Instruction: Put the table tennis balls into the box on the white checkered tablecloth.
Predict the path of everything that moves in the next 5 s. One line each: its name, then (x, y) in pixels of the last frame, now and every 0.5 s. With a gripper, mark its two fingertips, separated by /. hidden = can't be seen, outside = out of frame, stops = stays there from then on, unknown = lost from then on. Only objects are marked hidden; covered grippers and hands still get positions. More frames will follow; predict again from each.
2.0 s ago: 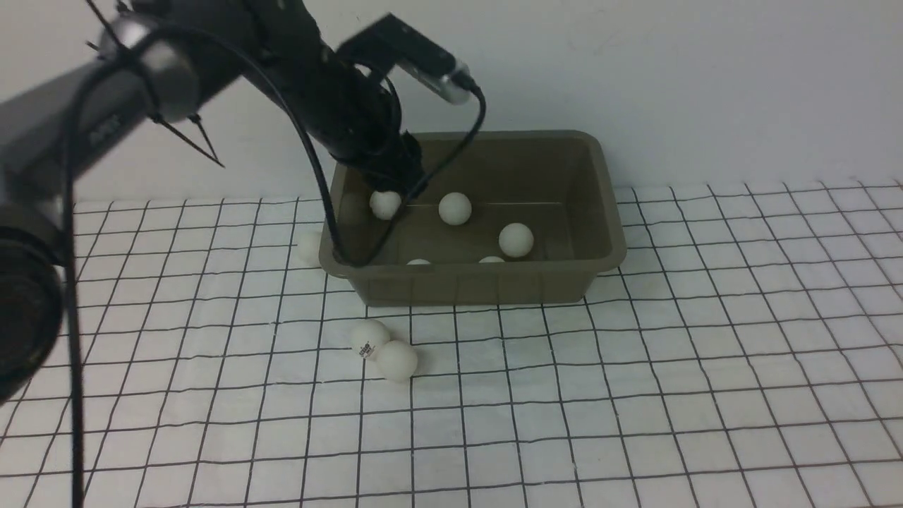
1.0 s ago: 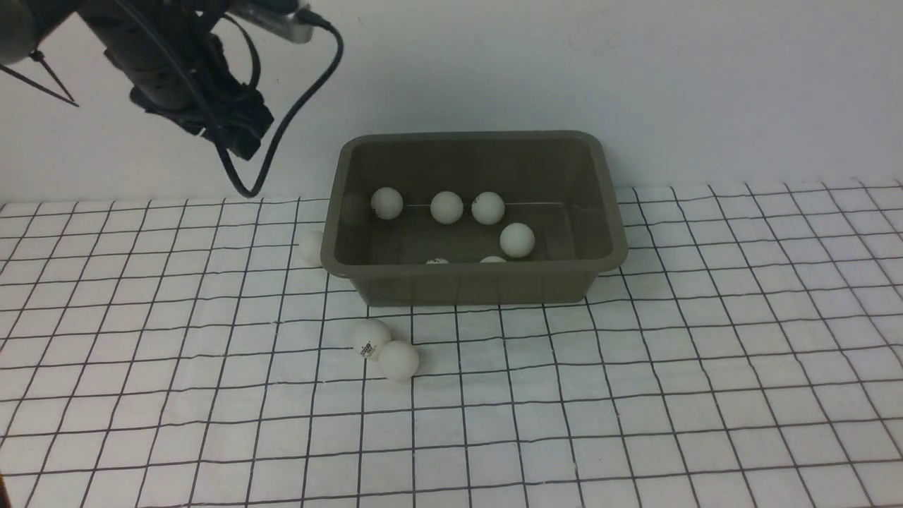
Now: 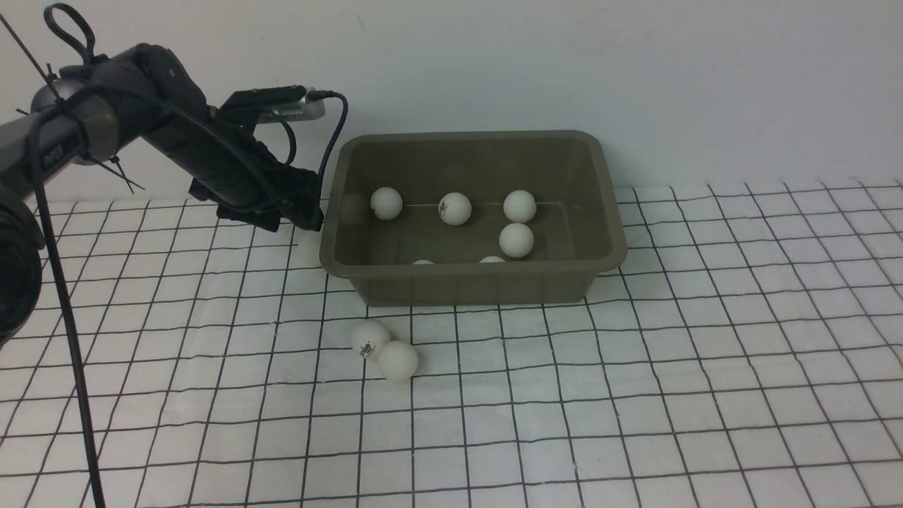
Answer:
white table tennis ball: (310, 248) (310, 248) (310, 248) (310, 248) hidden hidden (351, 140) hidden hidden (439, 243) hidden
robot's left gripper: (278, 223)/(313, 224) (292, 242)/(326, 242) (298, 232)/(331, 231) (301, 247)/(334, 246) (309, 250)/(334, 248) (219, 167)/(249, 169) (364, 147)/(392, 152) (408, 213)/(432, 229) (394, 161)/(425, 183) (342, 137)/(367, 151) (311, 347)/(336, 360)

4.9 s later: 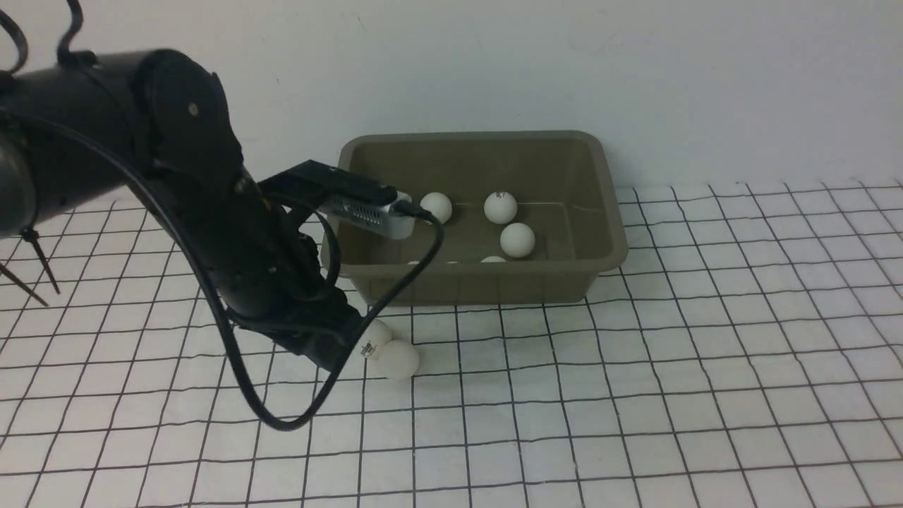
white table tennis ball: (398, 360) (398, 360) (398, 360) (398, 360) hidden hidden hidden (436, 349) hidden hidden hidden
robot's left gripper: (295, 336)/(320, 351) (343, 335)/(372, 348) (353, 327)/(393, 344) (373, 340)/(413, 354) (380, 362)/(419, 376) (396, 370)/(433, 383) (407, 364)/(443, 377) (411, 324)/(447, 339) (425, 325)/(456, 348) (426, 335)/(457, 358) (426, 339)/(455, 364)

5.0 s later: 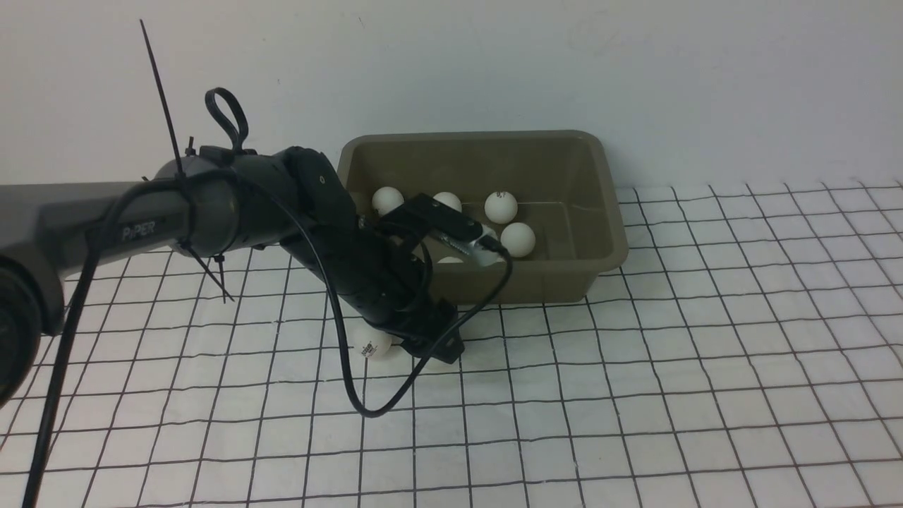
robot's left gripper: (426, 339)/(455, 364) (427, 337)/(454, 363) (428, 335)/(456, 361) (429, 334)/(458, 359) (411, 326)/(441, 349) (403, 355)/(425, 373) (398, 383)/(420, 398) (365, 338)/(367, 340) (287, 344)/(287, 344) (322, 327)/(344, 335) (331, 336)/(366, 360)

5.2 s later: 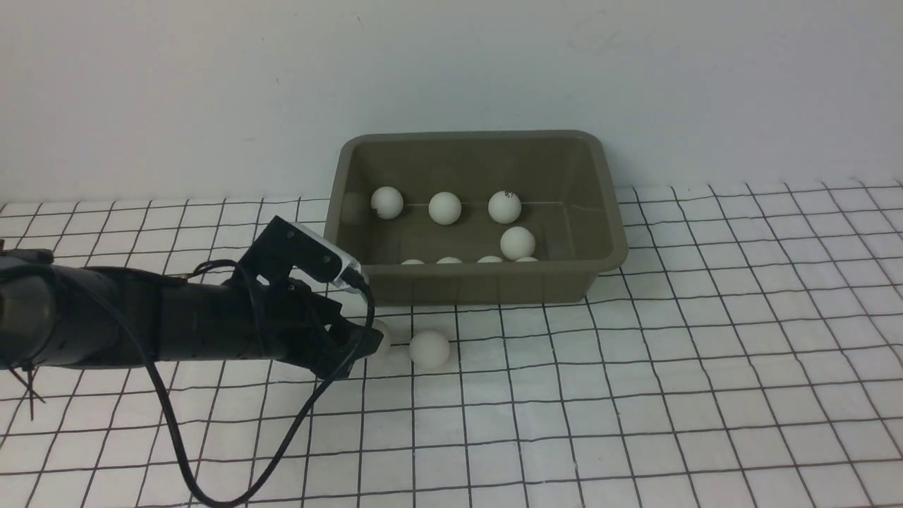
white table tennis ball with logo: (371, 340) (371, 340) hidden hidden hidden hidden (377, 190) (416, 207) (454, 224) (472, 227) (490, 230)
robot's left gripper: (340, 323)/(373, 348) (354, 313)/(385, 337) (363, 321)/(393, 344) (361, 324)/(391, 346) (364, 327)/(386, 344) (332, 323)/(359, 340) (391, 179)/(419, 188) (425, 207)/(450, 225) (343, 143)/(362, 158) (320, 357)/(320, 357) (406, 343)/(406, 343)

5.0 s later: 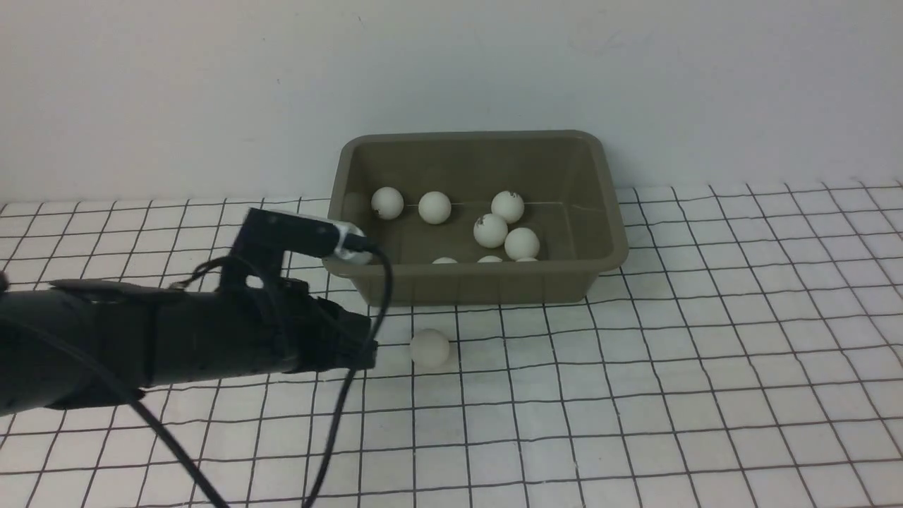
white table tennis ball with logo: (490, 230) (483, 237) (477, 242) (473, 244) (473, 244) (473, 244) (473, 244) (473, 244) (475, 241) (479, 231) (477, 225)
white table tennis ball: (430, 349) (430, 349) (430, 349) (430, 349) (430, 349) (430, 349) (430, 349) (430, 349) (433, 334) (436, 313) hidden
robot's left gripper: (406, 343)/(406, 343) (409, 324)/(409, 324) (446, 338)/(459, 346) (431, 338)/(463, 376) (409, 332)/(440, 371) (414, 348)/(438, 388) (425, 313)/(450, 352) (427, 333)/(450, 371) (434, 334)/(451, 359) (442, 317)/(464, 339) (463, 336)/(484, 359)

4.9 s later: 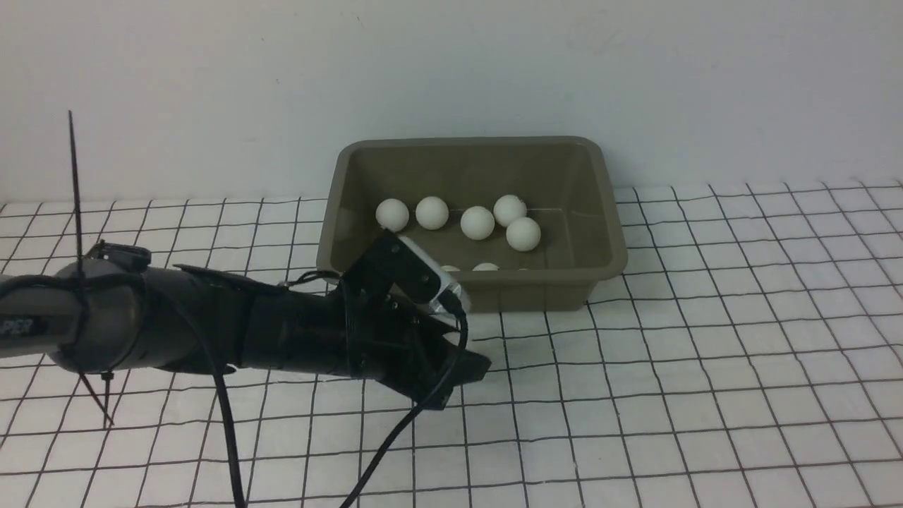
white table tennis ball with logo: (477, 223) (478, 233) (477, 240) stops
white table tennis ball: hidden (437, 176) (447, 199) (420, 226) (411, 245) (423, 255) (437, 258) (444, 255) stops
robot's left gripper: (455, 366)/(475, 388) (439, 169)/(466, 188) (448, 189)/(474, 211) (436, 173)/(471, 197) (269, 61)/(269, 61) outside outside outside outside outside (39, 450)/(39, 450)

